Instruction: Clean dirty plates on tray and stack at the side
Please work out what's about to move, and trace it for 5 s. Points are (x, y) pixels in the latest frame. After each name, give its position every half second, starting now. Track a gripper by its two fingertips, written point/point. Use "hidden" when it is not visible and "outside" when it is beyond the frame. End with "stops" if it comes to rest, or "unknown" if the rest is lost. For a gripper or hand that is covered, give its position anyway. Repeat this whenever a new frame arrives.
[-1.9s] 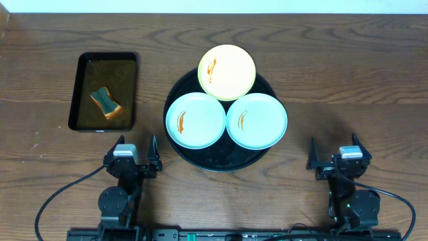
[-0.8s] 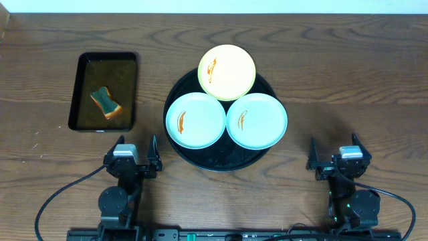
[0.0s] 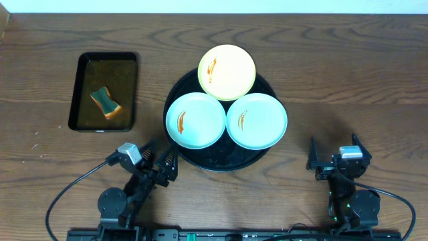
green and orange sponge: (106, 102) (106, 102) (106, 102) hidden hidden (106, 102) (106, 102) (106, 102) (107, 102) (92, 74) (100, 69)
robot's left gripper: (158, 140)/(176, 144) (160, 133)/(170, 145) (149, 142)/(165, 135) (133, 131)/(159, 117) (112, 114)/(139, 100) (85, 94)/(114, 75) (97, 104)/(113, 93) (103, 106)/(115, 98) (108, 103)/(109, 102) (87, 72)/(88, 71) (95, 70)/(96, 70)

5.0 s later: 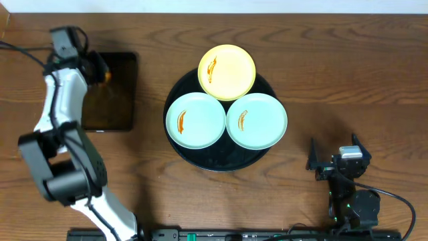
green and orange sponge: (100, 69) (85, 46) (97, 55) (91, 54) (82, 45) (88, 46) (93, 46) (98, 55) (99, 65) (91, 56) (92, 61)
robot's left gripper: (95, 70)/(96, 70) (84, 57)/(85, 56) (92, 57)/(93, 57) (84, 46)/(85, 45) (110, 73)/(111, 73) (88, 49)/(89, 49) (106, 84)/(107, 84) (95, 38)/(95, 38) (91, 44)/(91, 44) (106, 82)/(106, 81) (80, 30)/(80, 29)

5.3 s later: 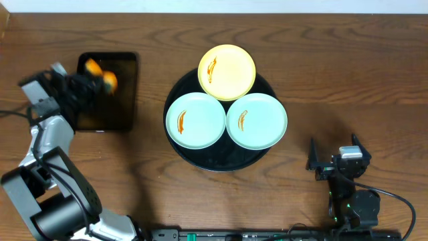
green and orange sponge: (101, 76) (86, 38) (83, 30) (90, 41) (91, 50) (93, 59) (94, 64) (96, 71) (96, 76) (89, 68) (72, 49)
robot's left gripper: (102, 78)/(102, 77) (83, 30)/(84, 30) (84, 28)/(84, 27) (94, 42)/(94, 42) (97, 61)/(98, 60) (95, 63)/(96, 62) (96, 65)/(97, 64) (98, 68)/(98, 68) (89, 53)/(89, 53) (96, 80)/(96, 79) (78, 60)/(79, 60)

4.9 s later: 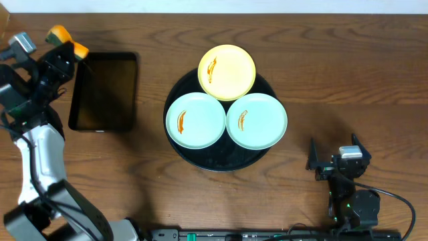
green and orange sponge: (68, 43) (85, 67) (95, 58) (183, 99) (195, 118) (192, 121) stops
robot's left gripper: (70, 44)/(71, 44) (86, 69)/(87, 69) (104, 67)/(104, 66) (187, 102)/(188, 101) (194, 119)/(199, 117) (188, 123)/(204, 117) (144, 127)/(165, 119) (146, 132)/(167, 124) stops
robot's right gripper: (312, 138)/(351, 135) (312, 138)/(351, 135) (312, 138)/(351, 135) (312, 138)/(351, 135) (312, 138)/(351, 135) (312, 138)/(351, 135) (312, 138)/(351, 135) (316, 131)/(358, 126) (306, 146)/(343, 126) (278, 94)/(304, 67) (215, 74)/(231, 59)

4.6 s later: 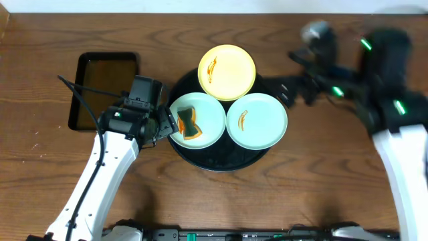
robot's left gripper: (143, 134)/(169, 123) (143, 134)/(169, 123) (143, 134)/(169, 123) (143, 134)/(169, 123) (143, 134)/(169, 123) (143, 134)/(169, 123) (143, 134)/(169, 123) (143, 134)/(169, 123) (143, 134)/(169, 123) (143, 134)/(169, 123) (154, 132)/(176, 122)
robot's right gripper: (259, 77)/(282, 53) (209, 80)/(226, 71) (212, 85)/(238, 78) (218, 95)/(232, 92) (222, 97)/(230, 95) (216, 109)/(223, 107) (218, 110)/(224, 109) stops

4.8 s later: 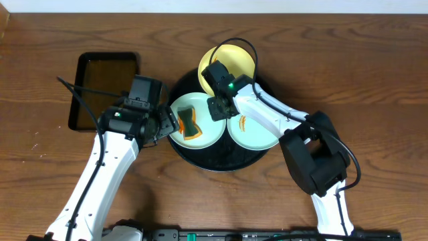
green and orange sponge: (189, 123) (189, 123) (189, 123) (189, 123) (189, 123) (192, 120) (193, 118) (188, 121) (180, 124) (187, 115) (196, 115)
robot's left gripper: (147, 133)/(172, 122) (160, 128)/(179, 118) (174, 121)/(192, 112) (179, 128)/(196, 120) (185, 125)/(193, 121) (193, 118)/(194, 118) (195, 115)/(196, 115) (191, 119)/(193, 119) (173, 125)/(174, 125) (183, 112)/(184, 112) (197, 114)/(198, 113)

